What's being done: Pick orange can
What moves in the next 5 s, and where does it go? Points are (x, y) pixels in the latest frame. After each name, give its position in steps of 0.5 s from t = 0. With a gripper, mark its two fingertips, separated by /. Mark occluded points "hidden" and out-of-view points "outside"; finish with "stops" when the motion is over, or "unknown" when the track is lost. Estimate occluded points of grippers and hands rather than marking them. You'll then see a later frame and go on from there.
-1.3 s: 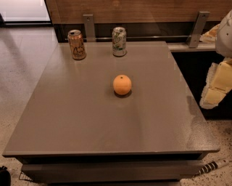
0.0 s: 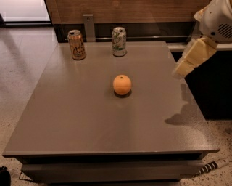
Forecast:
robot gripper: (176, 75)/(195, 16) (151, 66)/(178, 15) (126, 54)/(157, 9) (113, 44)/(147, 0) (110, 45)/(143, 1) (99, 49)/(130, 12) (90, 52)/(119, 20) (82, 53)/(111, 25) (76, 53)/(104, 28) (70, 53)/(98, 30) (65, 51)/(90, 31)

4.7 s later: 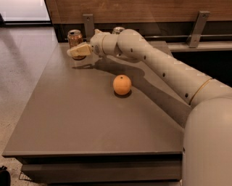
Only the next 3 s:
orange soda can: (77, 45) (77, 45) (77, 45) (74, 45) (74, 45) (74, 43) (74, 37)
robot gripper: (69, 53)/(96, 31) (64, 51)/(88, 31) (65, 46)/(77, 35) (64, 45)/(74, 36) (64, 45)/(74, 36) (64, 43)/(73, 34) (64, 38)/(74, 28)

